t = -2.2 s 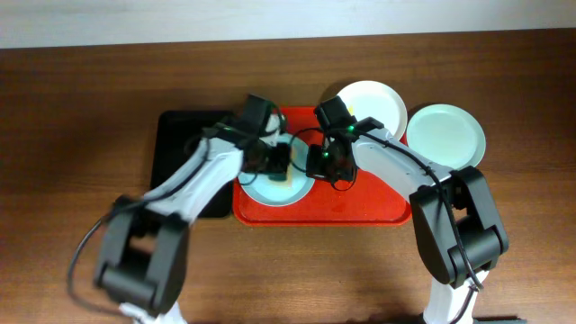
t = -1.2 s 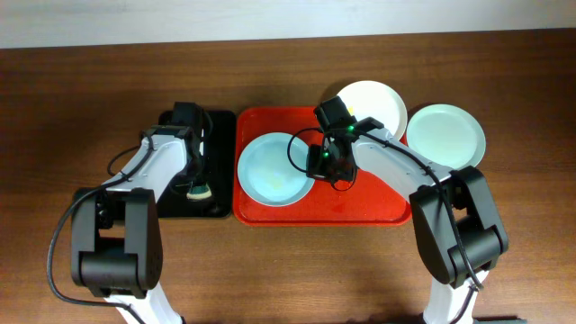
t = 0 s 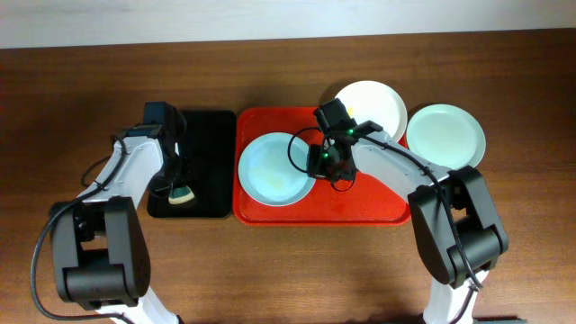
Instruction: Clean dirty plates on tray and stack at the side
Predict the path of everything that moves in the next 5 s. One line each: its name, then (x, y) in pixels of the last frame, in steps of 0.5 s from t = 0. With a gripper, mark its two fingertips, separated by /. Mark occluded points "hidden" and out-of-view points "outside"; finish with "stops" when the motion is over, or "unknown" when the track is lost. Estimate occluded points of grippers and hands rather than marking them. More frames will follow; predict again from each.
light blue plate: (276, 169) (276, 171) (262, 153) (244, 131) (224, 112) (202, 95) (189, 81) (196, 87) (214, 102) (283, 113) (440, 108)
robot's right gripper: (315, 173)/(317, 173) (314, 174)/(314, 174) (318, 163)/(318, 163) (283, 141)/(283, 141) (272, 105)/(272, 105) (247, 86)/(248, 86) (227, 65)/(227, 65) (226, 65)/(227, 65) (254, 91)/(255, 91) (336, 104)/(336, 104) (502, 125)/(503, 125)

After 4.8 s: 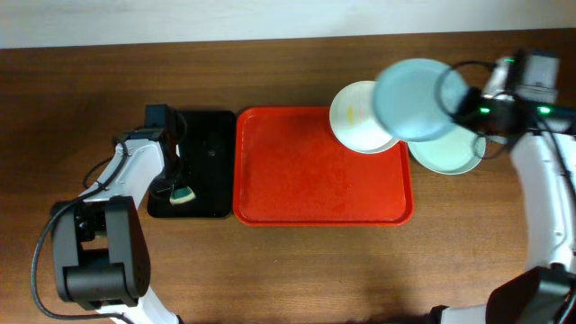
light blue plate: (420, 100) (469, 121) (452, 140) (450, 138) stops
white plate: (368, 116) (368, 116) (368, 116) (368, 116) (368, 116) (368, 116) (368, 116) (368, 116) (368, 116) (366, 118) (357, 126)
robot's right gripper: (461, 112)/(461, 112) (506, 140)/(506, 140) (488, 157)/(489, 158) (469, 157)/(486, 171) (413, 128)/(435, 131) (407, 111)/(429, 111) (401, 107)/(425, 107) (399, 117)/(419, 118) (401, 114)/(414, 114) (405, 117)/(405, 117) (402, 114)/(402, 114)

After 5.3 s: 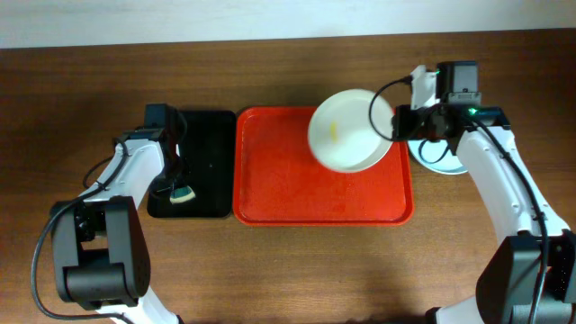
white plate: (351, 131) (338, 147) (324, 164) (316, 175) (315, 175) (314, 175) (300, 176) (281, 176) (286, 174) stops
robot's right gripper: (389, 125)/(389, 125) (343, 158)/(343, 158) (333, 170)/(346, 171) (328, 171)/(344, 173) (350, 168)/(366, 169) (350, 177)/(359, 177) (335, 171)/(335, 171) (319, 180)/(319, 180) (324, 177)/(332, 178) (324, 174)/(330, 174) (329, 171)/(333, 171)

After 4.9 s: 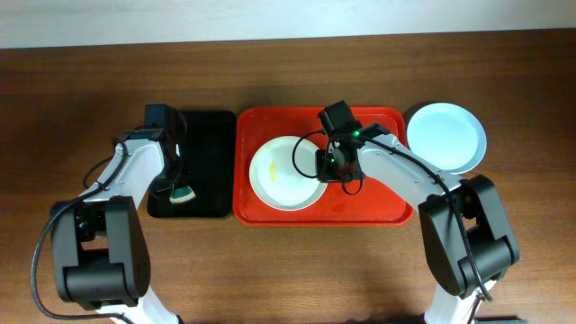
white plate: (288, 173) (290, 173) (290, 173) (291, 173) (290, 174) (286, 175) (282, 176) (280, 178) stops
green and yellow sponge: (182, 194) (182, 194) (182, 194) (182, 194) (180, 189) (174, 172) (168, 154) (172, 145) (197, 152) (221, 160) (235, 169)
robot's left gripper: (179, 183)/(179, 183) (179, 183)/(179, 183) (179, 183)/(179, 183) (179, 183)/(179, 183) (179, 183)/(179, 183) (179, 180)/(179, 180) (161, 130)/(161, 130) (170, 127)/(170, 127) (176, 125)/(176, 125) (231, 151)/(231, 151) (260, 169)/(260, 169)
robot's right gripper: (327, 174)/(332, 173) (330, 171)/(333, 171) (330, 173)/(334, 173) (330, 170)/(333, 170) (331, 173)/(332, 173) (327, 170)/(327, 170) (320, 174)/(321, 174) stops

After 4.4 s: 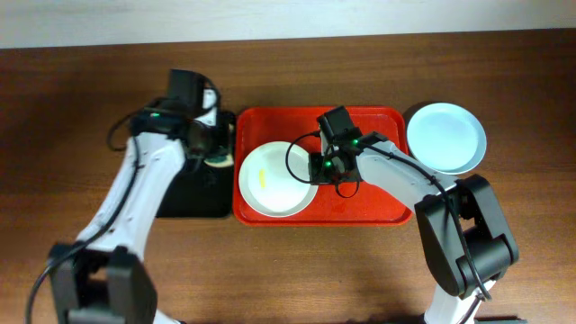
green and yellow sponge: (219, 158) (233, 168) (247, 177) (256, 180) (259, 175) (261, 169) (258, 166) (262, 179) (277, 184) (279, 184) (229, 176)
robot's left gripper: (221, 145)/(221, 145) (261, 168)/(261, 168) (257, 168)/(257, 168) (258, 175)/(258, 175) (266, 175)/(266, 175) (280, 176)/(280, 176) (261, 153)/(261, 153) (265, 170)/(265, 170) (284, 177)/(284, 177) (286, 178)/(286, 178) (232, 163)/(232, 163)

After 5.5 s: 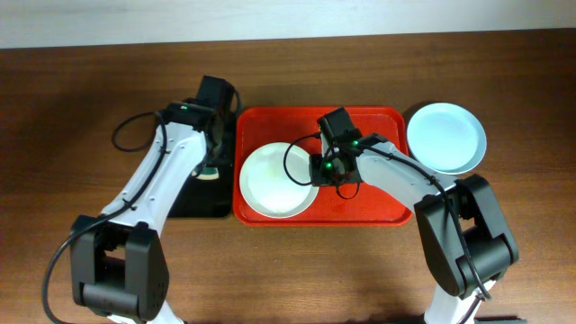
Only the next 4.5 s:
white plate: (278, 180) (278, 180) (278, 180) (279, 178) (279, 177) (275, 170) (252, 143) (230, 116) (206, 97) (183, 82)
green and yellow sponge: (207, 172) (198, 182) (191, 190) (190, 187) (190, 184) stops
robot's left gripper: (206, 157)/(206, 157) (187, 179)/(187, 179) (178, 181)/(199, 179) (138, 127)/(176, 116) (99, 138)/(143, 115) stops
robot's right gripper: (316, 177)/(319, 177) (316, 177)/(319, 177) (316, 177)/(319, 177) (314, 177)/(321, 177) (317, 178)/(317, 178) (318, 173)/(319, 173) (299, 133)/(299, 133) (267, 114)/(268, 114) (245, 87)/(245, 87) (218, 73)/(218, 73)

